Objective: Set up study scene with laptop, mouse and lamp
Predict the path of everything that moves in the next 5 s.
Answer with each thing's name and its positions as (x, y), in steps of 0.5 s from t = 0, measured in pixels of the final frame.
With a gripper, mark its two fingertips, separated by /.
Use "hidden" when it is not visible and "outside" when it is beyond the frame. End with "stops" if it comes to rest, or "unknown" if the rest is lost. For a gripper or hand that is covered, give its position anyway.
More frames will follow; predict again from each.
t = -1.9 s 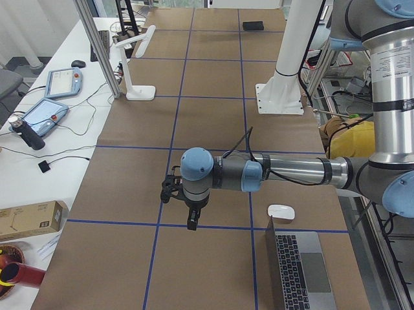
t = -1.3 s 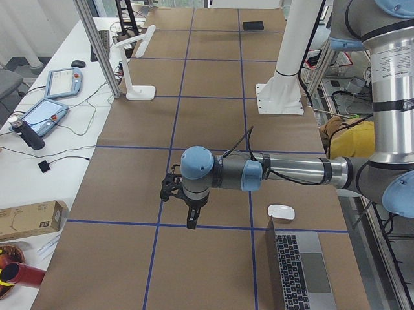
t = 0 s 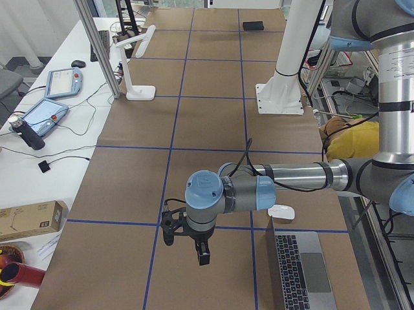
grey laptop: (298, 271) (298, 271) (298, 271) (298, 271) (298, 271) (289, 272) (276, 274) (238, 247) (195, 213) (181, 182) (182, 151)
robot's left gripper: (201, 258)/(197, 231) (247, 274)/(227, 251) (290, 264)/(262, 253) (290, 262)/(263, 258) (289, 264)/(268, 262) (278, 262)/(274, 262) (261, 262)/(260, 261) (223, 244)/(221, 243) (179, 187)/(178, 186) (154, 127)/(153, 127) (156, 93)/(155, 93)

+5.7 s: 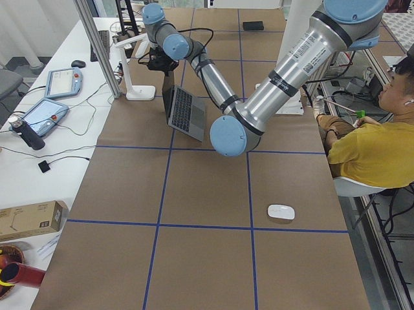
robot's left gripper: (168, 76)/(167, 76) (167, 78)/(166, 78) (164, 86)/(163, 86) (164, 89)/(163, 89) (168, 89)/(160, 88) (172, 82)/(155, 78) (178, 95)/(162, 85) (177, 140)/(168, 123) (178, 186)/(176, 165) (182, 210)/(182, 187) (186, 218)/(186, 195)
robot's right gripper: (212, 7)/(211, 1) (212, 7)/(211, 1) (212, 7)/(211, 1) (212, 7)/(211, 1) (212, 7)/(211, 1) (211, 7)/(210, 1) (210, 6)/(209, 1) (211, 7)/(210, 1) (211, 5)/outside (218, 5)/(218, 0) (221, 4)/outside

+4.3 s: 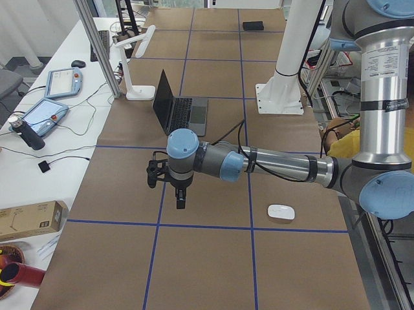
robot's left gripper: (180, 205)/(180, 183) (184, 214)/(184, 191) (190, 223)/(190, 200) (191, 225)/(191, 202) (192, 226)/(192, 203) stops
robot's right gripper: (214, 6)/(214, 1) (221, 4)/outside (224, 4)/outside (225, 0)/outside outside outside (225, 0)/outside (227, 9)/(237, 6) (236, 15)/(246, 11) (241, 20)/(250, 15) (242, 23)/(250, 17)

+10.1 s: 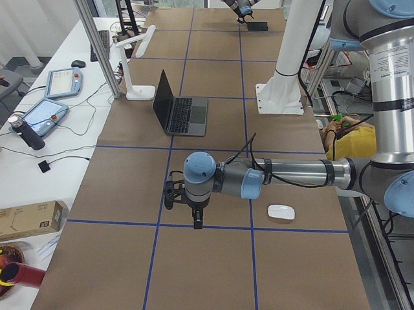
black mouse pad: (257, 26) (256, 27) (254, 27) (251, 28) (233, 34) (219, 40) (210, 49) (202, 57) (197, 67) (198, 78) (194, 80)
robot's left gripper: (197, 224)/(197, 201) (200, 223)/(200, 199) (200, 222)/(200, 199) (200, 223)/(200, 200) (201, 224)/(200, 201) (201, 226)/(201, 203) (202, 229)/(201, 206) stops
robot's right gripper: (249, 25)/(254, 20) (250, 25)/(254, 21) (251, 24)/(251, 24) (247, 24)/(247, 24) (233, 28)/(233, 28) (216, 31)/(216, 31) (203, 33)/(204, 32) (200, 46)/(200, 45) (205, 57)/(205, 57) (198, 67)/(198, 67) (187, 72)/(187, 72)

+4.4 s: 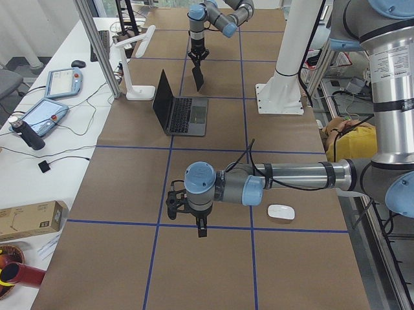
black mouse pad: (198, 77) (194, 80) (191, 82) (188, 84) stops
robot's left gripper: (202, 232)/(200, 208) (202, 232)/(200, 209) (202, 232)/(201, 209) (203, 233)/(201, 210) (201, 234)/(199, 211) (192, 226)/(192, 203) (185, 217)/(188, 194) (197, 205)/(201, 183) (222, 206)/(225, 186) (252, 215)/(254, 195) (265, 216)/(266, 196)
robot's right gripper: (199, 66)/(199, 66) (188, 72)/(188, 72) (183, 76)/(183, 76) (180, 77)/(181, 77) (175, 76)/(184, 76) (175, 66)/(189, 65) (186, 50)/(195, 45) (196, 33)/(200, 26) (206, 19)/(206, 12) (213, 13)/(213, 6) (214, 12)/(214, 6)

